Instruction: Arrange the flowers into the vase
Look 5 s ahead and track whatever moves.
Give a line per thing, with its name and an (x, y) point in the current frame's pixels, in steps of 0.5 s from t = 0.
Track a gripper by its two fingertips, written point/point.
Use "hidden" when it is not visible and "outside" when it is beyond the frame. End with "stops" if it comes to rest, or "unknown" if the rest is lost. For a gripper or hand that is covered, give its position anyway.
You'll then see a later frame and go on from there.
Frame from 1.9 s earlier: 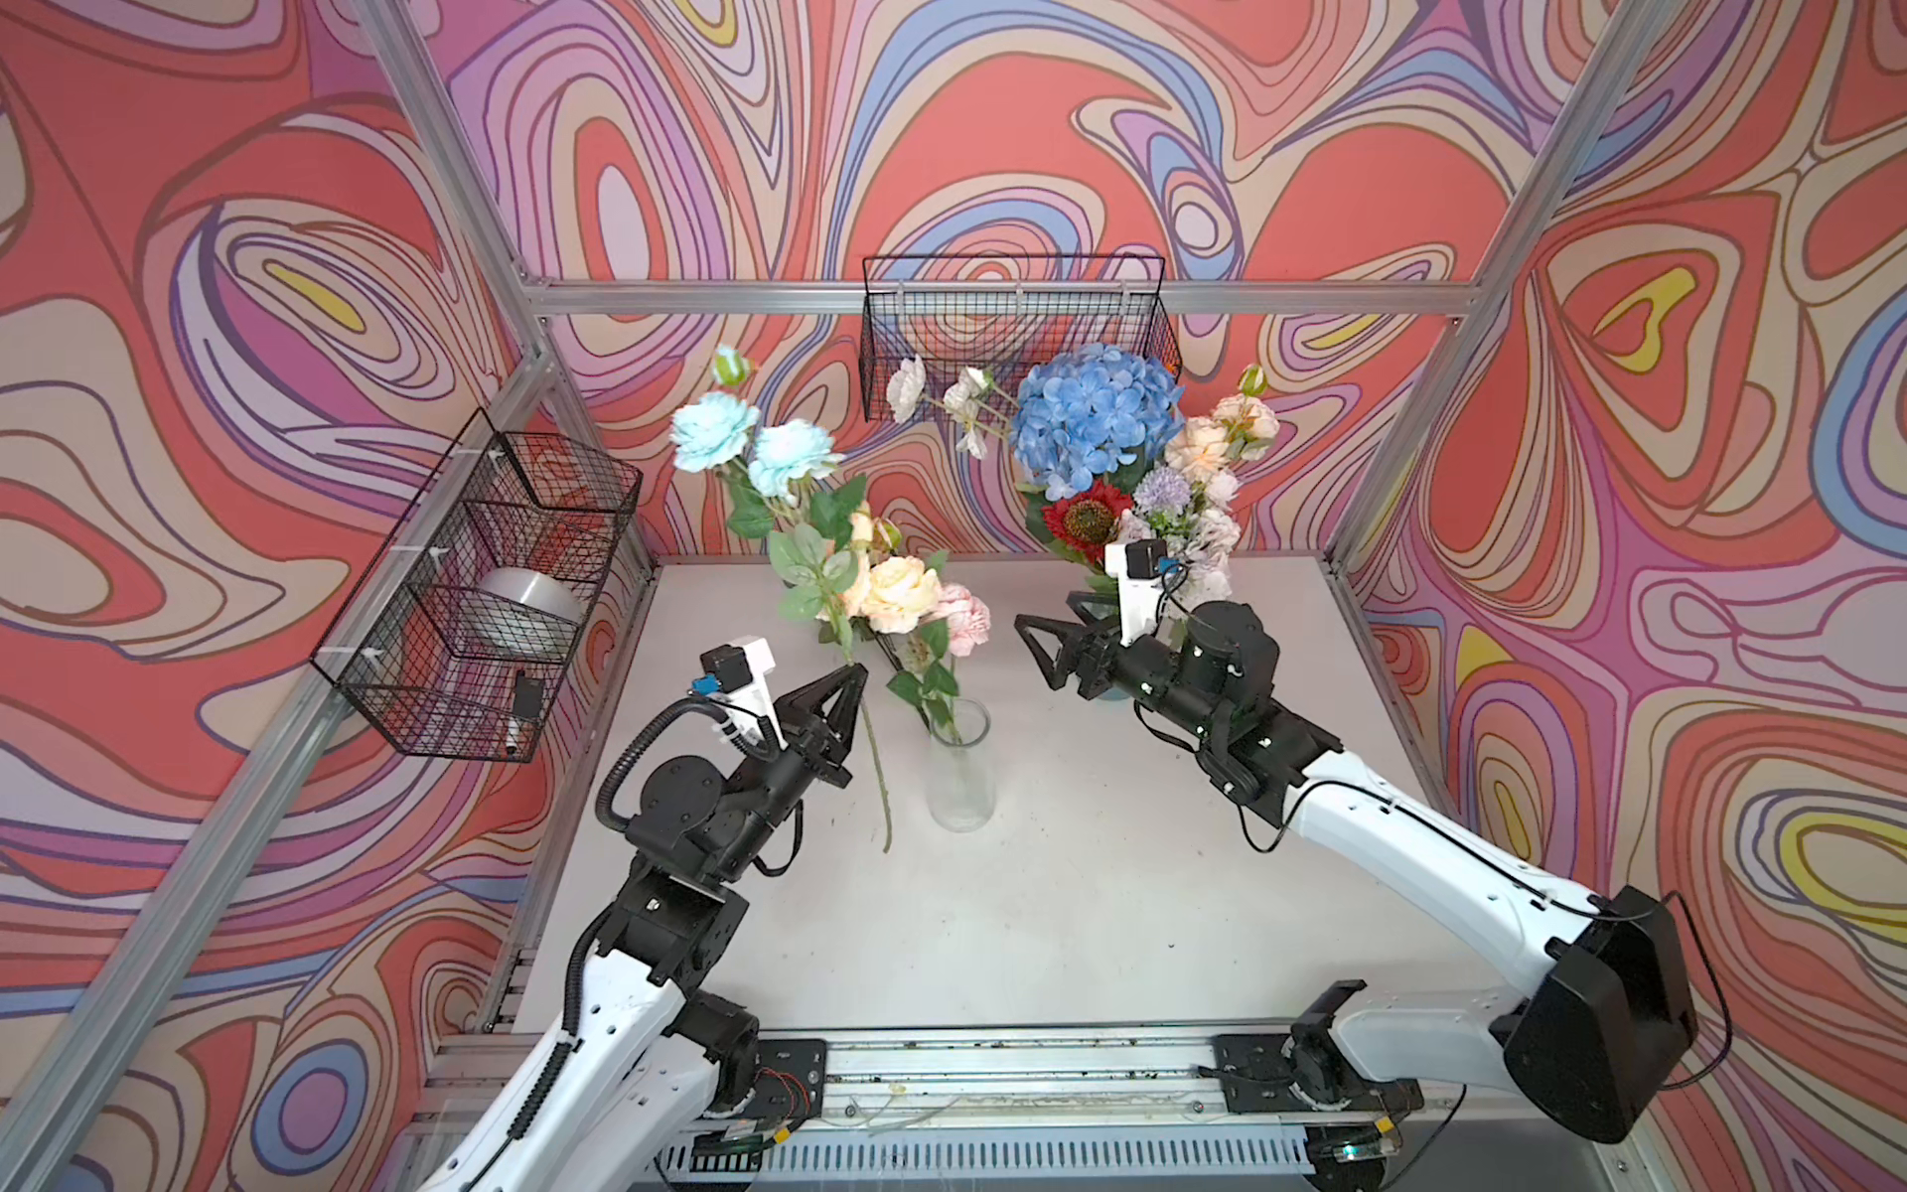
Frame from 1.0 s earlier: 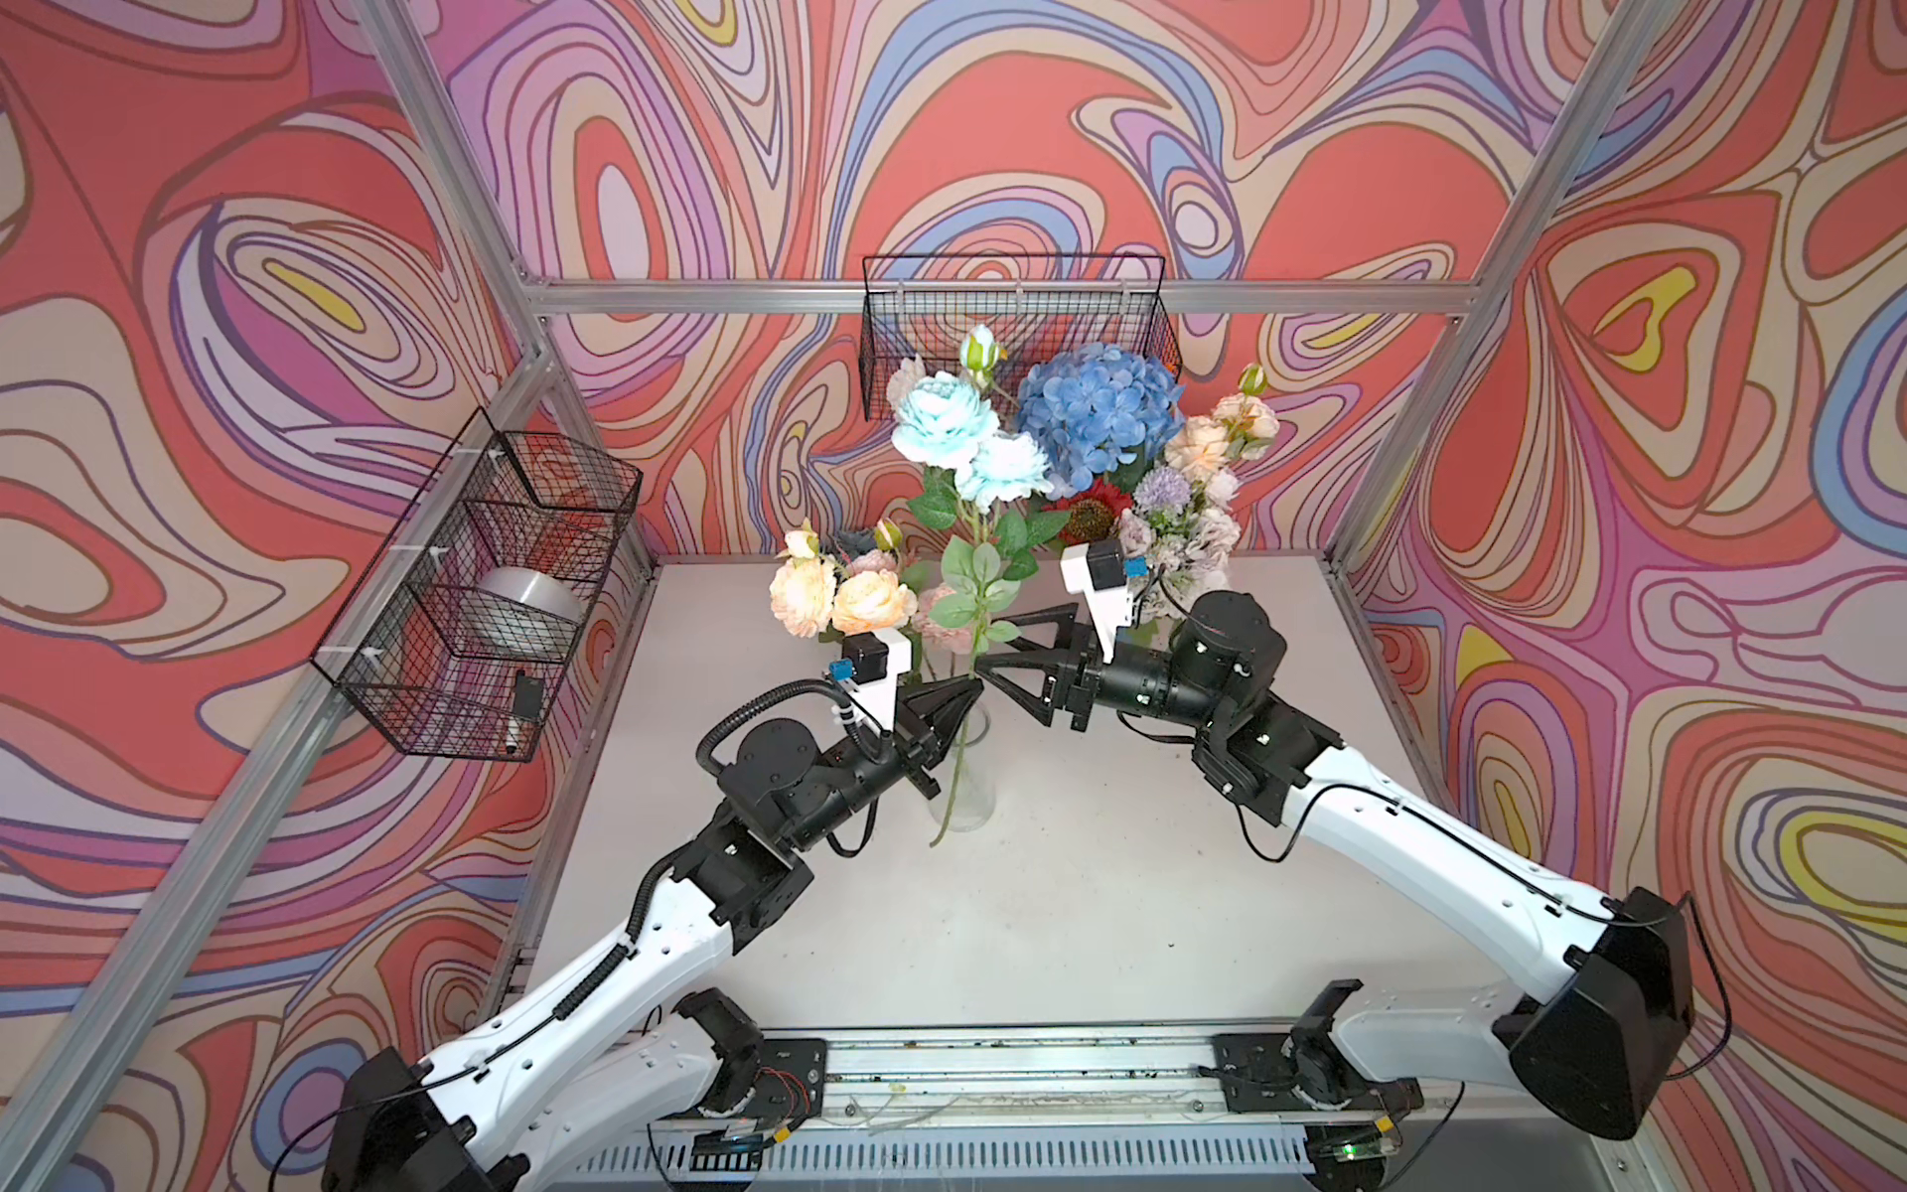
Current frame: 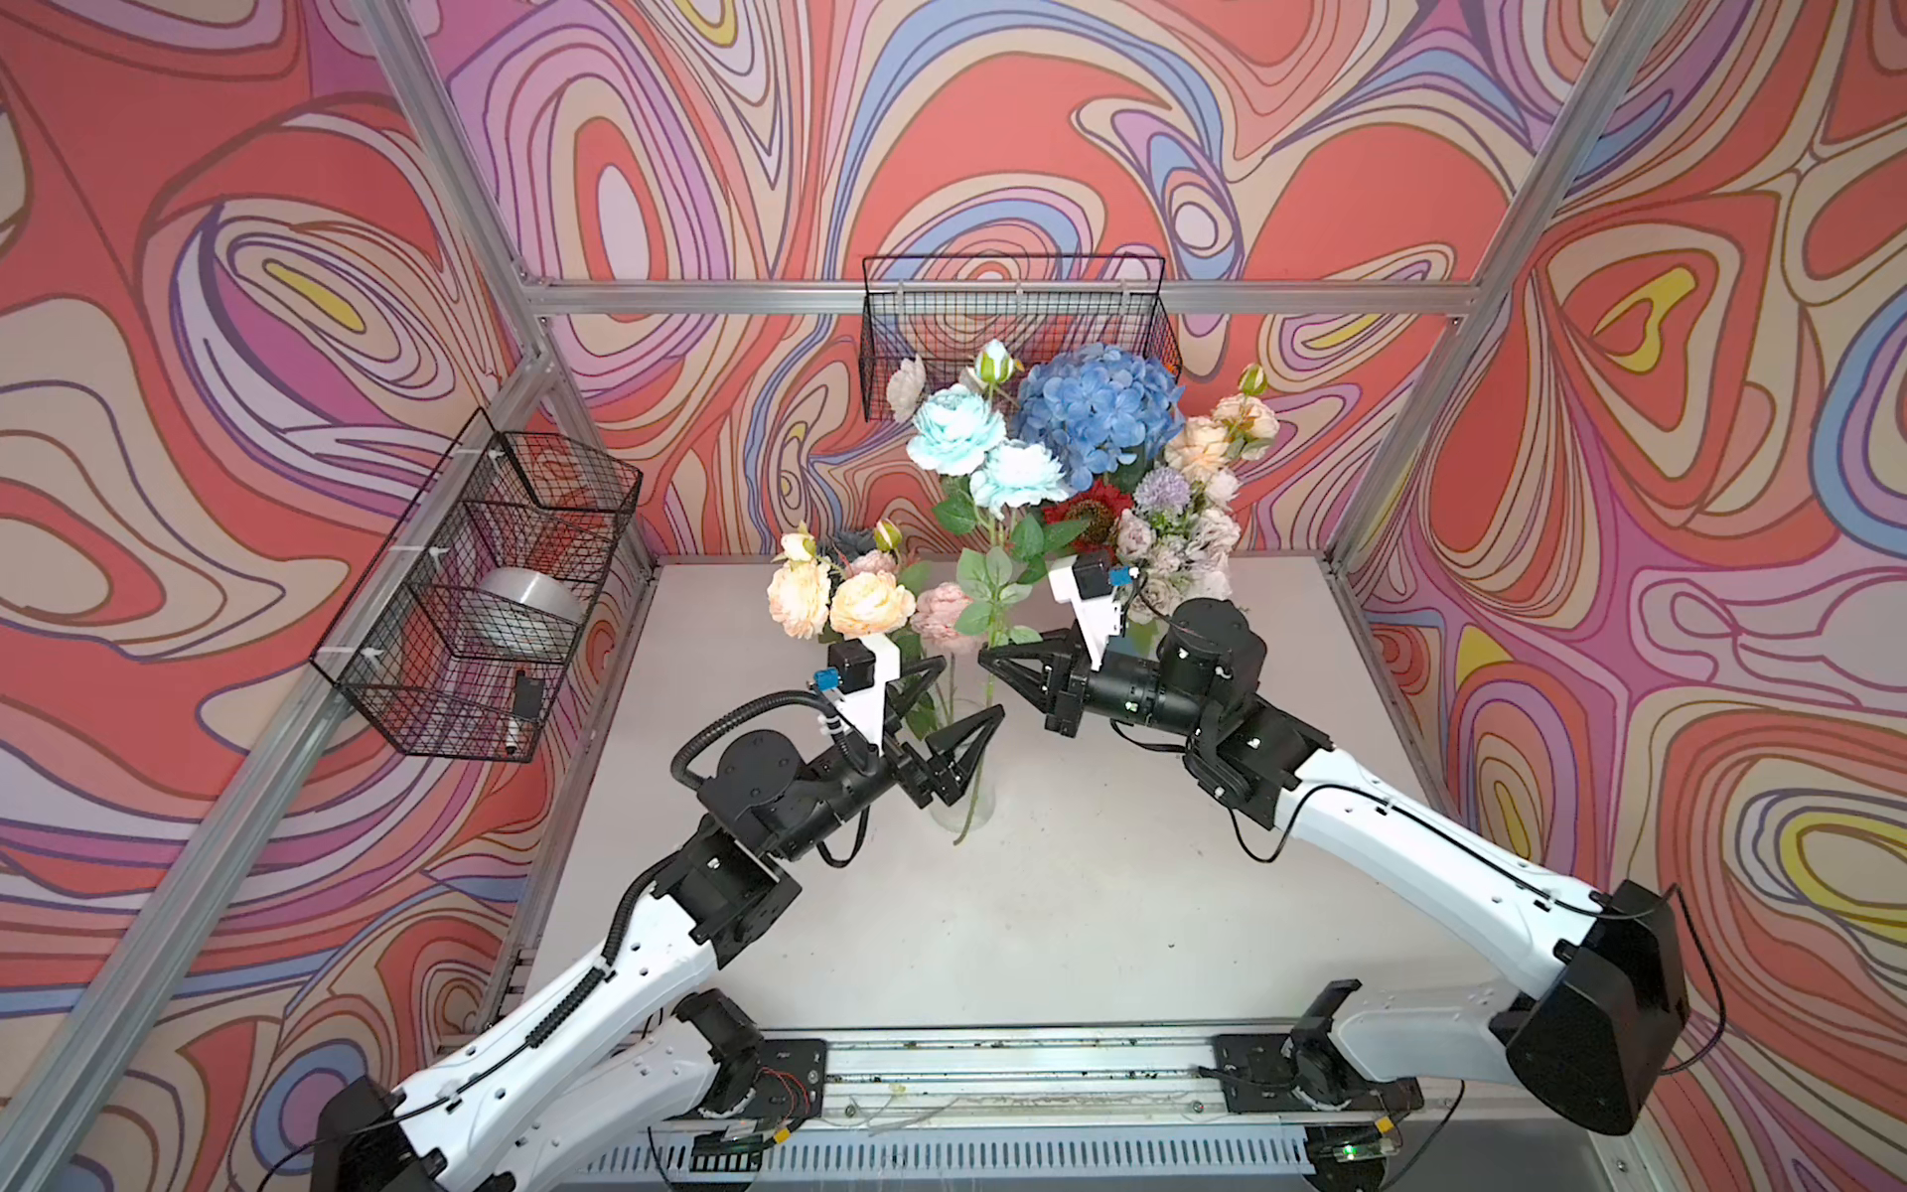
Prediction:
light blue flower stem: (992, 504) (1054, 461) (1076, 422) (1029, 476) (1003, 518) (988, 558) (1007, 572) stops
robot's left gripper: (947, 662)/(1001, 710) (901, 709)/(959, 736) (854, 697)/(926, 708) (871, 677)/(928, 686) (862, 673)/(919, 679) (862, 676)/(917, 681) (819, 748)/(876, 746) (800, 782)/(853, 763) (874, 691)/(908, 672) (900, 685)/(926, 665) (919, 674)/(923, 670)
robot's right gripper: (981, 654)/(983, 651) (1039, 612)/(1042, 610) (1029, 544)/(1032, 541) (984, 613)/(986, 610) (983, 643)/(985, 640) (977, 674)/(982, 671) (983, 694)/(1013, 673) (1025, 698)/(1069, 680) (1035, 696)/(1092, 678) (1045, 685)/(1104, 668) (1047, 683)/(1106, 665)

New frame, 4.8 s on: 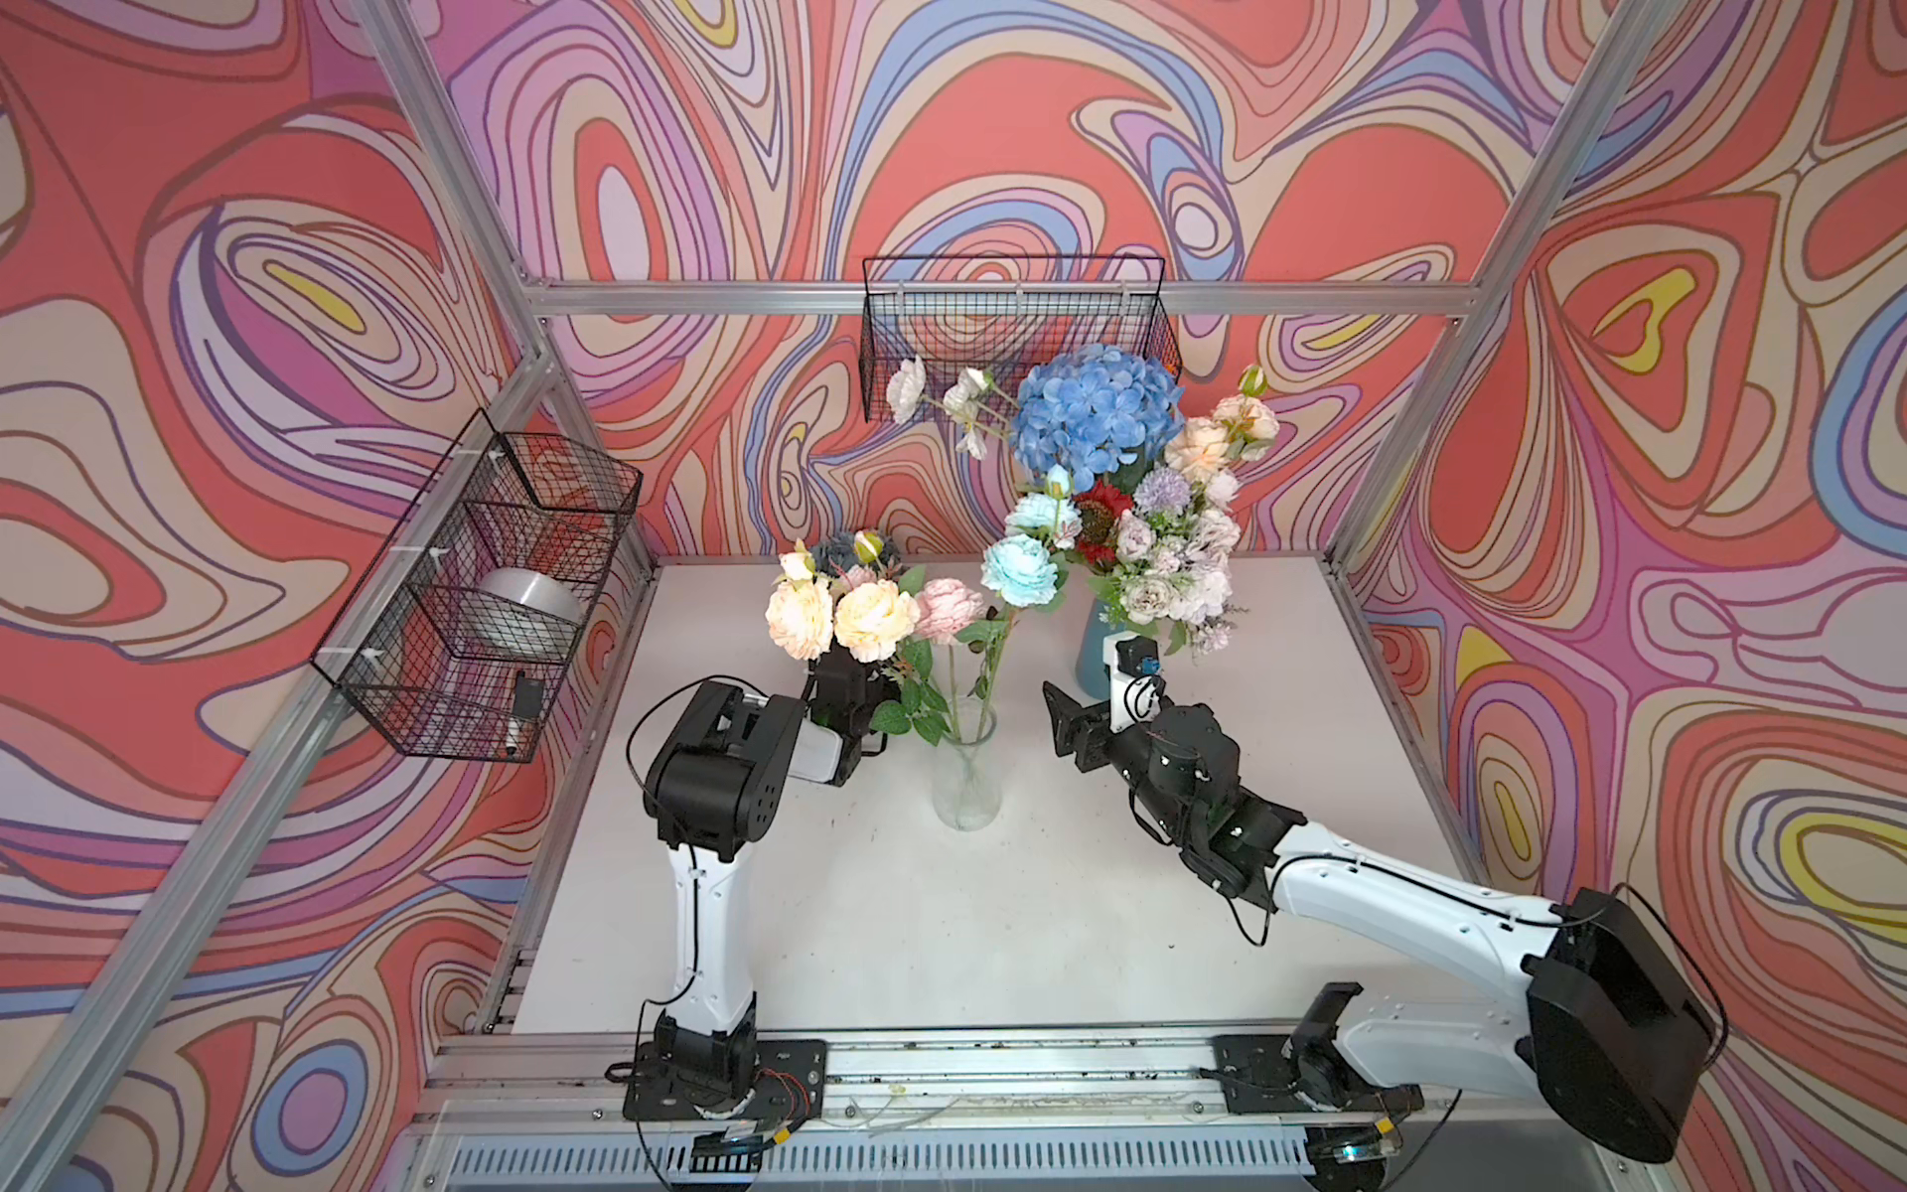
dusty blue rose bouquet: (861, 602) (854, 599) (778, 542) (664, 477) (729, 432) (939, 426) (1045, 456) (1055, 462) (1061, 480) (1055, 519) (1037, 527)
robot's left gripper: (911, 677)/(930, 663) (908, 682)/(911, 679) (850, 664)/(853, 661) (774, 626)/(780, 625) (828, 626)/(834, 628) (974, 638)/(979, 643) (1023, 651)/(1029, 657) (1014, 645)/(1020, 650) (987, 653)/(1031, 689) (936, 731)/(978, 755) (883, 751)/(916, 755)
robot's right gripper: (1046, 685)/(1104, 667) (1049, 681)/(1108, 663) (1050, 675)/(1109, 658) (1046, 655)/(1105, 637) (1025, 620)/(1081, 592) (993, 617)/(1034, 569) (982, 632)/(1005, 601) (984, 626)/(986, 623) (995, 630)/(998, 627) (1019, 659)/(1022, 657) (980, 641)/(982, 638)

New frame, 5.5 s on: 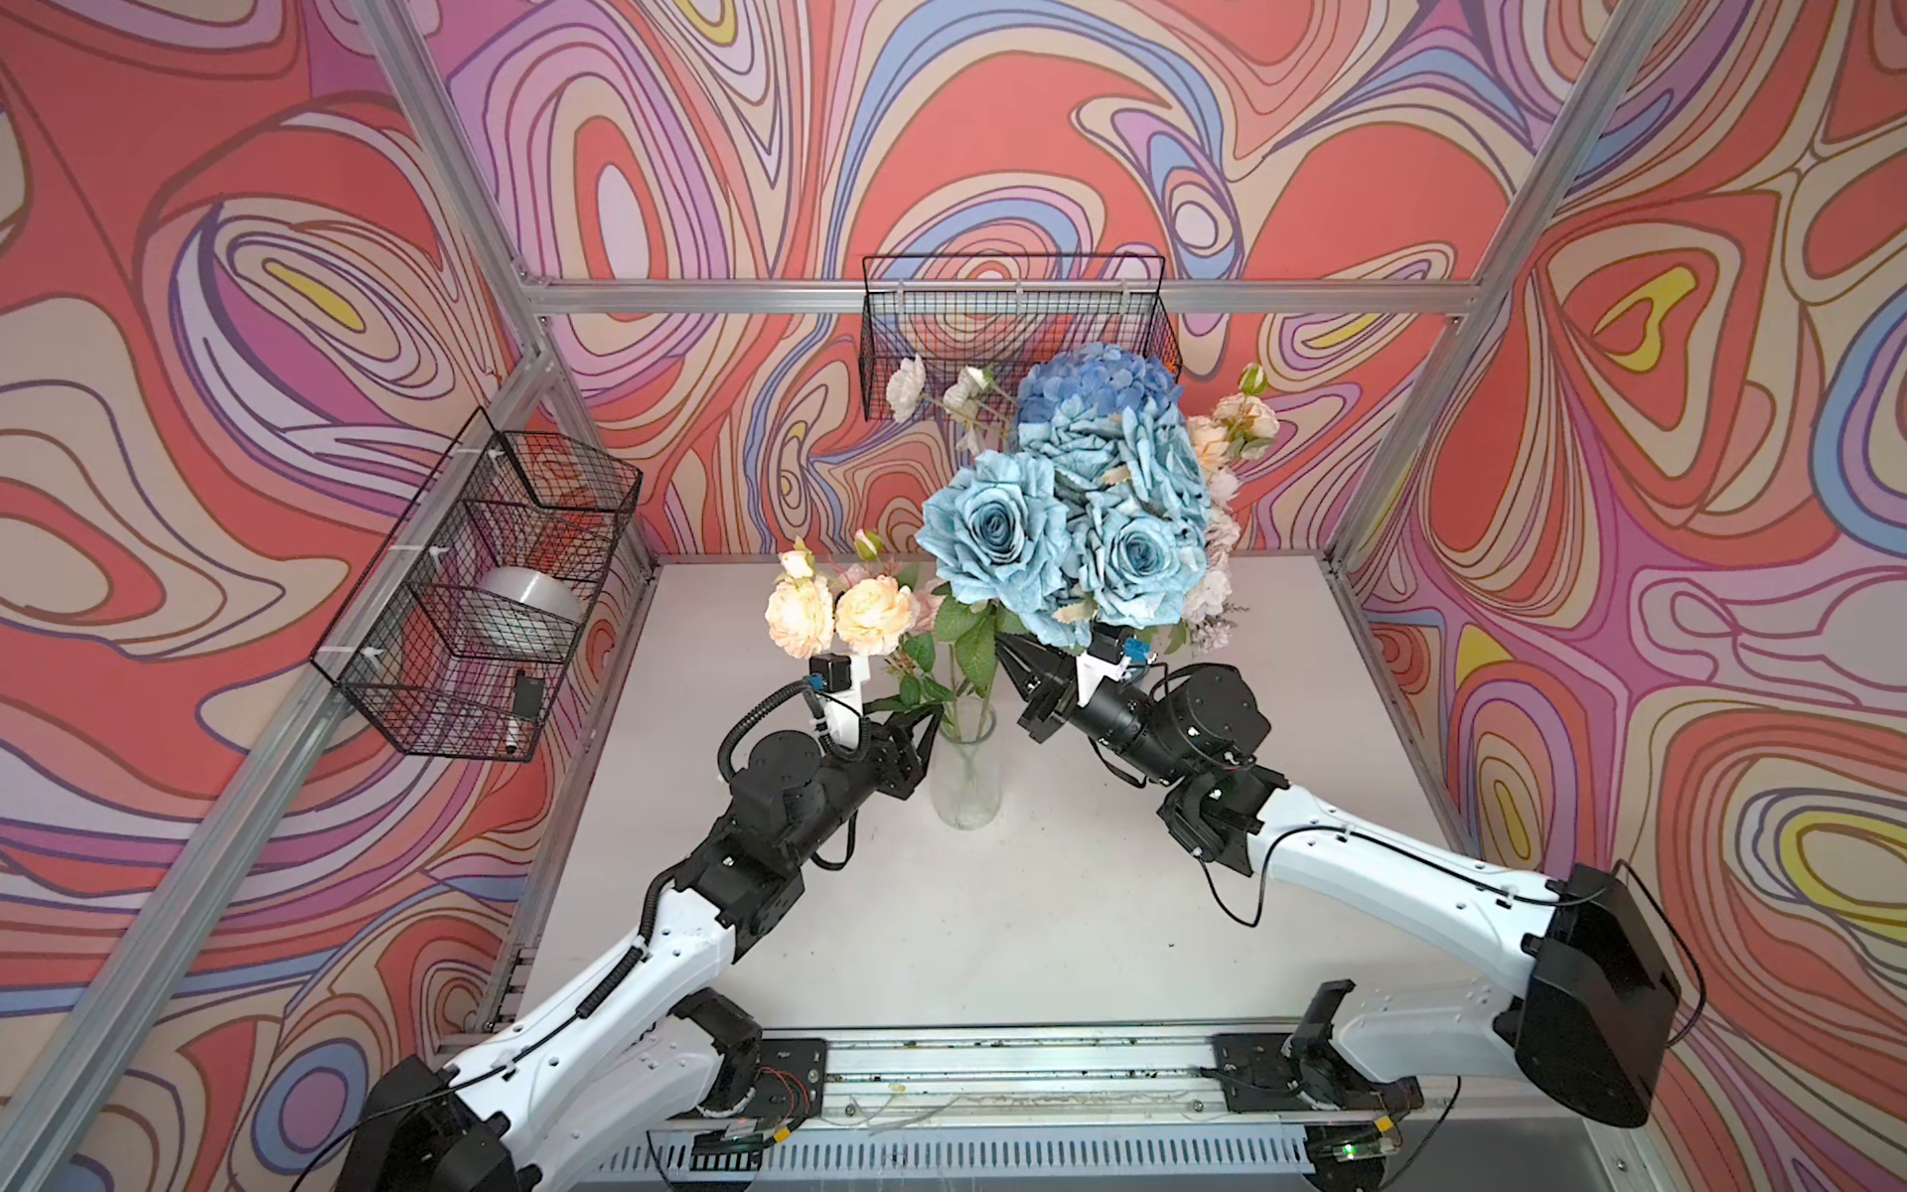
light blue flower stem: (1019, 578) (1021, 576) (1025, 577) (1026, 574) (1021, 569) (1015, 564) (1010, 557) (1010, 557) (1011, 555) (1001, 545) (968, 536)
dusty blue rose bouquet: (1061, 542) (1014, 576) (981, 603) (974, 637) (973, 651) (971, 660) (973, 669) (980, 678) (965, 672) (915, 641) (876, 623)
clear glass vase: (965, 763) (965, 763) (965, 763) (965, 763) (965, 763) (965, 761) (962, 754) (962, 752) (957, 744) (936, 721) (903, 706)
peach rose stem: (864, 632) (866, 624) (867, 620) (867, 618) (865, 617) (863, 619) (858, 626) (860, 626) (859, 606) (837, 563) (805, 551)
pink rose stem: (936, 635) hidden hidden hidden hidden hidden (933, 620) (935, 620) (934, 609) (915, 584) (882, 569)
robot's left gripper: (908, 698)/(941, 705) (902, 679)/(933, 684) (902, 674)/(932, 679) (901, 674)/(931, 679) (897, 671)/(928, 676) (885, 685)/(918, 689) (876, 712)/(918, 715) (849, 741)/(898, 734) (822, 763)/(870, 746) (786, 769)/(830, 745) (771, 775)/(815, 748)
robot's right gripper: (979, 626)/(982, 622) (977, 665)/(980, 662) (962, 696)/(965, 693) (962, 720)/(983, 696) (980, 696)/(996, 677) (989, 697)/(991, 695) (986, 734)/(1008, 714) (1000, 767)/(1040, 736) (963, 777)/(1005, 747) (918, 750)/(959, 719) (890, 731)/(930, 699)

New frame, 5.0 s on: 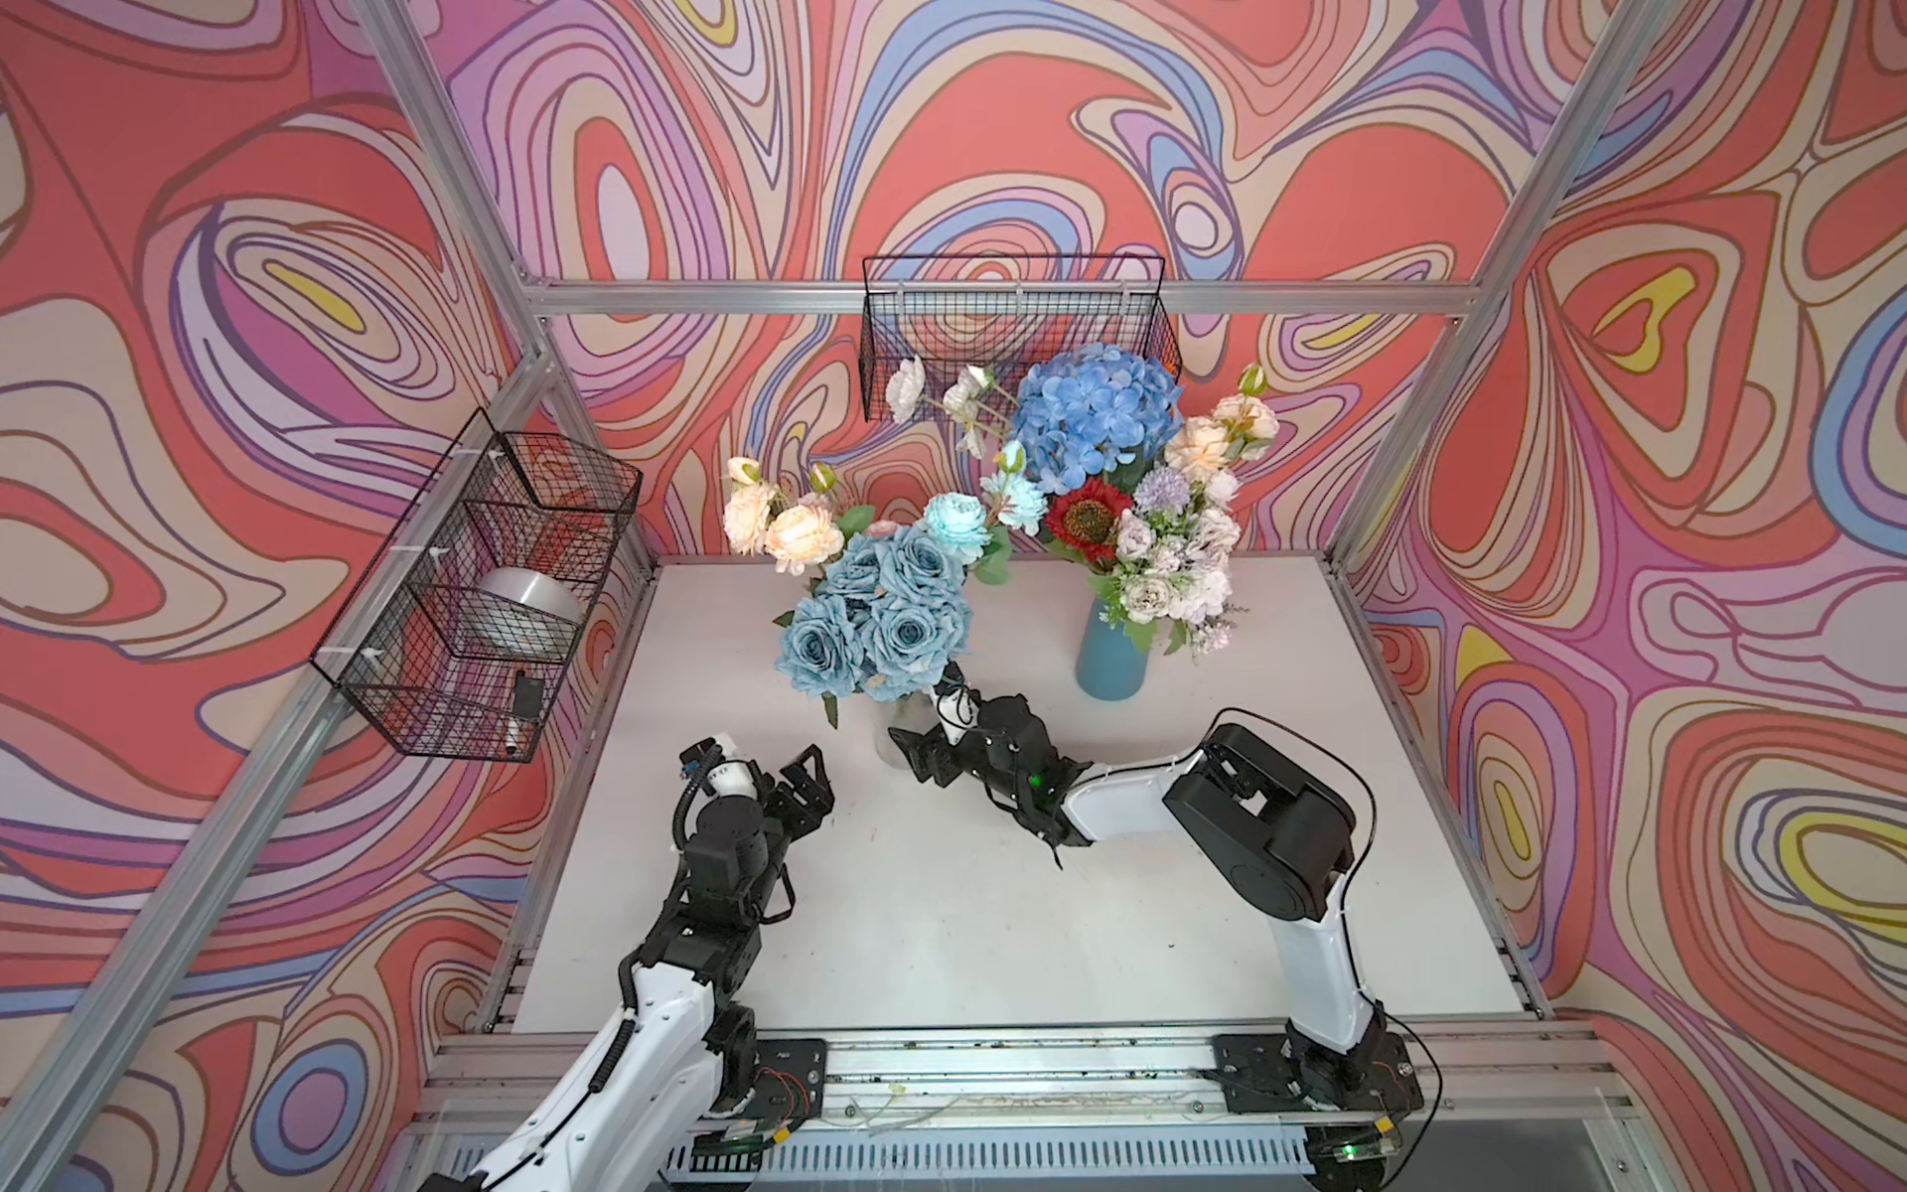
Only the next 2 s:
robot's left gripper: (771, 775)/(815, 748) (721, 762)/(789, 730) (707, 743)/(784, 723) (711, 736)/(787, 726) (724, 738)/(798, 732)
robot's right gripper: (890, 731)/(930, 699) (1008, 702)/(1059, 679) (1160, 692)/(1225, 690) (1206, 700)/(1269, 704) (1206, 685)/(1275, 692)

